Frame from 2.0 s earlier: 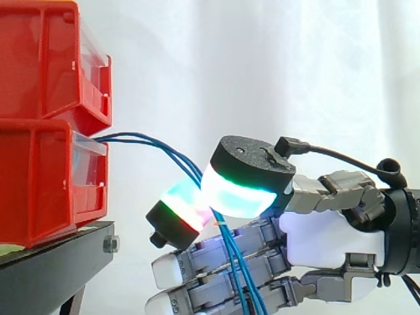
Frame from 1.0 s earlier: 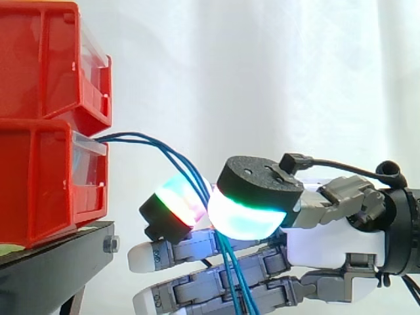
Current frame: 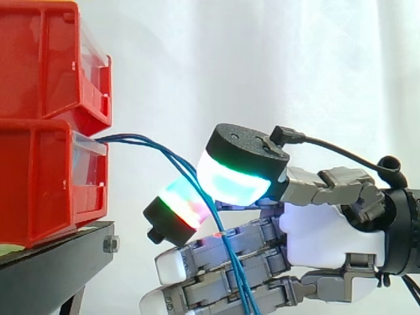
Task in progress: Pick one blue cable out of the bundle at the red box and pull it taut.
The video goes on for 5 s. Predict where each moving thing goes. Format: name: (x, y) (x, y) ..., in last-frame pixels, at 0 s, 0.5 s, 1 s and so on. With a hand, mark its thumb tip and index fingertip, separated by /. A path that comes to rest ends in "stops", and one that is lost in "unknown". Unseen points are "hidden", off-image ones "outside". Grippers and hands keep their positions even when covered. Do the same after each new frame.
robot hand: (210, 184)/(199, 196) (211, 188)/(199, 197) (212, 188)/(199, 195) (213, 179)/(200, 192) (214, 170)/(201, 188) (212, 177)/(202, 189) (213, 179)/(201, 189) (213, 183)/(201, 191) (212, 189)/(200, 195) (212, 194)/(200, 198) (211, 191)/(201, 194)

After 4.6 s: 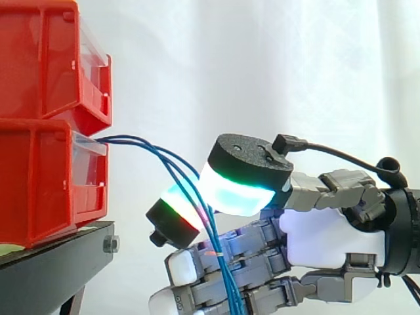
blue cable bundle: (198, 196) (199, 195) (201, 193) (204, 193) (207, 194) (204, 194) (197, 196) (187, 199) (174, 202) (170, 203) (170, 203)
robot hand: (212, 196)/(200, 198) (211, 190)/(201, 193) (211, 184)/(202, 188) (217, 184)/(204, 187) (216, 168)/(205, 185) (211, 172)/(203, 189) (211, 162)/(200, 193) (213, 160)/(200, 206) (217, 177)/(197, 223) (218, 200)/(196, 237) (208, 224)/(188, 251)

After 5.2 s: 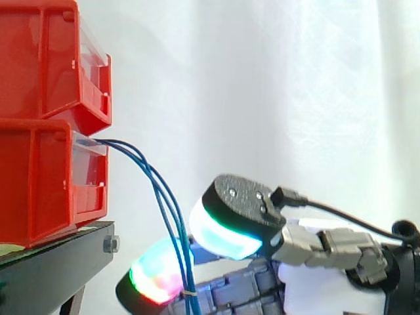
robot hand: (201, 232)/(182, 256) (205, 259)/(184, 277) (209, 285)/(186, 299) (207, 295)/(188, 304) (204, 294)/(190, 300) (202, 292)/(190, 295) (198, 284)/(185, 284) (198, 273)/(182, 278) (202, 263)/(182, 281) (207, 253)/(182, 283) (207, 244)/(182, 283)

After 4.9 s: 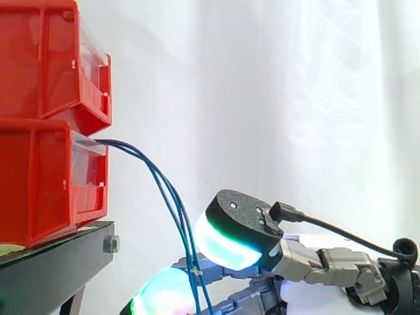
blue cable bundle: (176, 203) (178, 203) (181, 203) (184, 202) (197, 198) (209, 202) (210, 202) (212, 201) (215, 201) stops
robot hand: (205, 243)/(181, 287) (211, 247)/(184, 267) (205, 268)/(188, 265) (205, 271)/(189, 261) (218, 261)/(199, 234) (244, 240)/(219, 234) (240, 237)/(220, 235) (243, 260)/(222, 236) (243, 246)/(224, 235) (239, 248)/(228, 234) (240, 197)/(226, 234)

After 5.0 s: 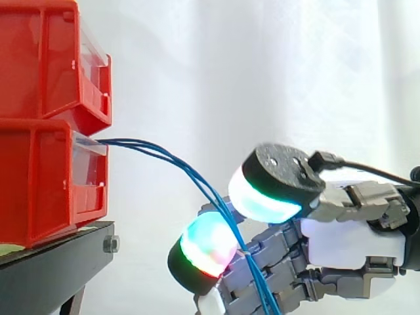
blue cable bundle: (217, 199) (214, 198) (224, 197) (224, 198) (217, 204) (213, 208) (217, 207) (220, 206) (222, 206) (239, 200) (253, 193)
robot hand: (240, 197)/(226, 234) (230, 213)/(221, 224) (252, 232)/(228, 217) (244, 197)/(232, 219) (246, 225)/(239, 240) (257, 249)/(248, 258) (264, 248)/(253, 258) (271, 247)/(257, 257) (274, 257)/(259, 257) (288, 251)/(271, 244) (296, 236)/(283, 232)

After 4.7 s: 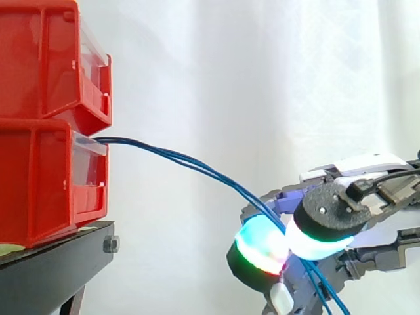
blue cable bundle: (249, 196) (256, 192) (263, 187) (261, 187) (260, 190) (262, 188) (264, 186) (263, 188) (262, 190) (262, 183) (265, 167)
robot hand: (296, 242)/(279, 235) (297, 232)/(285, 231) (304, 232)/(290, 223) (294, 203)/(288, 223) (292, 207)/(288, 225) (305, 233)/(288, 221) (303, 228)/(289, 218) (295, 213)/(290, 219) (291, 208)/(291, 221) (292, 205)/(288, 210) (299, 205)/(283, 186)

